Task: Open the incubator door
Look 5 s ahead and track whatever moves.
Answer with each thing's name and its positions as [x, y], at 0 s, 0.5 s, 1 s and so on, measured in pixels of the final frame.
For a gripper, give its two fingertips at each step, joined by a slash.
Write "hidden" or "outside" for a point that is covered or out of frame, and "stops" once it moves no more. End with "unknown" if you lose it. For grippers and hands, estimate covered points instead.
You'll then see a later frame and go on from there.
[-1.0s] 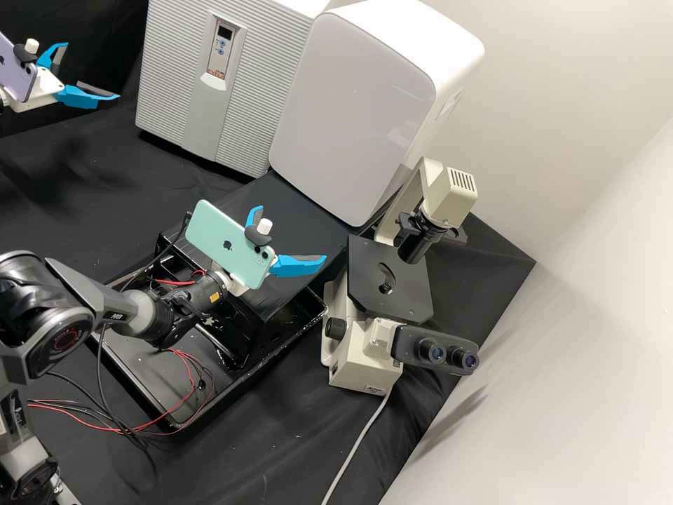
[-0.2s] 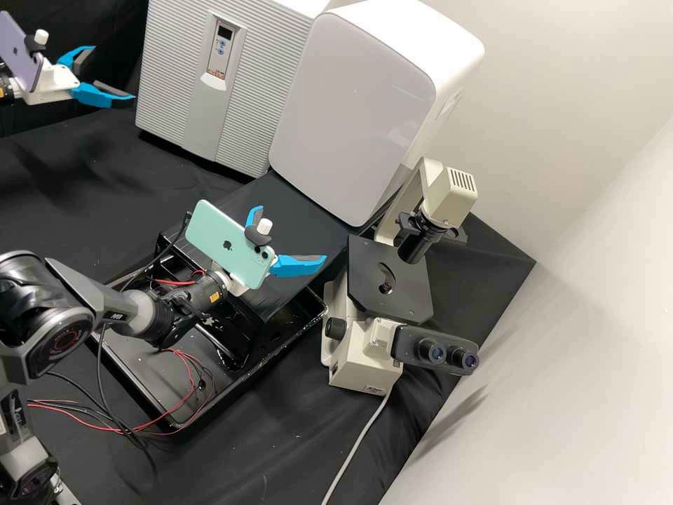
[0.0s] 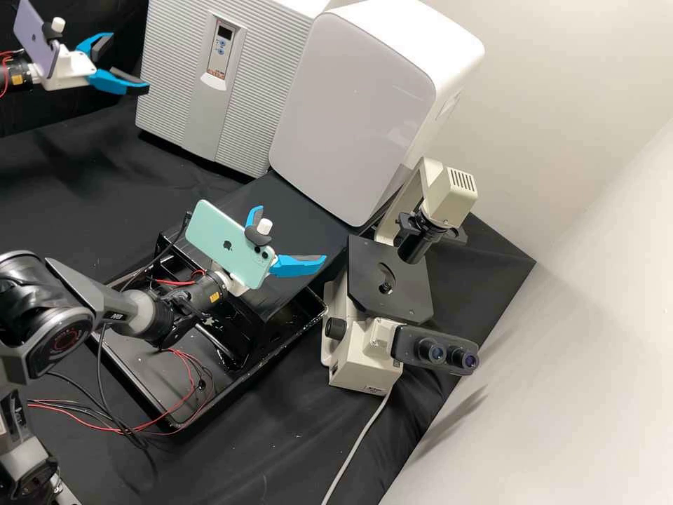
left gripper: [149, 88]/[114, 35] [176, 53]/[138, 6] [198, 52]/[159, 13] [191, 67]/[156, 28] [188, 74]/[155, 35] [187, 75]/[154, 34] [184, 75]/[154, 31] [183, 73]/[153, 28] [183, 68]/[153, 27] [179, 61]/[152, 28] [173, 55]/[150, 31]

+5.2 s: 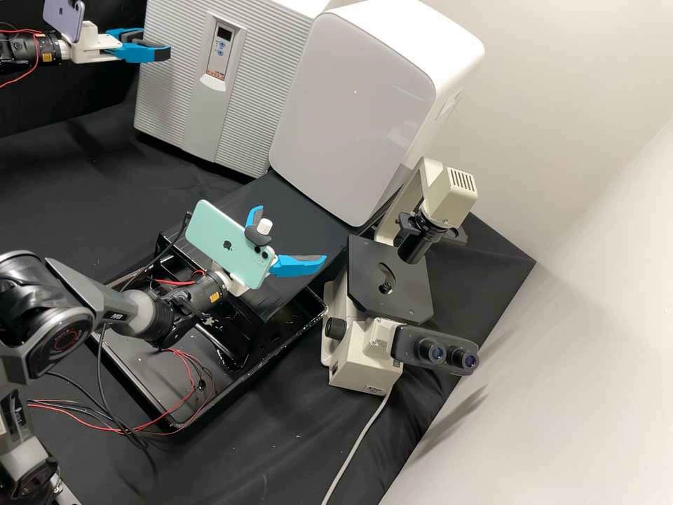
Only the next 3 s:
ribbed gray incubator door: [214, 77] [213, 79] [212, 85] [213, 94] [219, 101] [225, 108] [228, 112]
left gripper: [170, 53]/[149, 32] [164, 53]/[146, 35] [151, 66]/[139, 50] [134, 82]/[128, 66] [122, 79]/[115, 64] [109, 76]/[102, 62] [102, 75]/[95, 61]

